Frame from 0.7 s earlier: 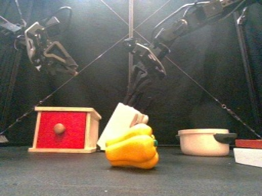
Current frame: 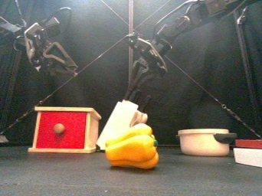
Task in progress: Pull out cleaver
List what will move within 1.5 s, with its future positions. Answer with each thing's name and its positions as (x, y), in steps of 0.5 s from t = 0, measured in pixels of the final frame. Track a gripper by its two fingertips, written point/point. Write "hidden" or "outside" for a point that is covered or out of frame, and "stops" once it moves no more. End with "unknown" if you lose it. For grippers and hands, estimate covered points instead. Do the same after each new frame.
white cleaver with black handle: (125, 113) (132, 103) (141, 88) (146, 75)
robot's right gripper: (129, 81)/(133, 84) (137, 71)/(140, 75) (151, 55)/(153, 60) (164, 43)/(165, 48)

